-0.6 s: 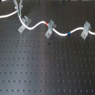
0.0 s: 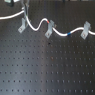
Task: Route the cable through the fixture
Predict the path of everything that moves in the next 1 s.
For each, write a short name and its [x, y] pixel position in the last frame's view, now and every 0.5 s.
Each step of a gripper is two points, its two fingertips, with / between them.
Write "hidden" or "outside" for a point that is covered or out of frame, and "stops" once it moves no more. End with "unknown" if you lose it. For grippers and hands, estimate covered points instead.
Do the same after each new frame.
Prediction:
robot gripper: [26, 17]/[28, 17] [26, 15]/[28, 14] [22, 13]/[24, 12]

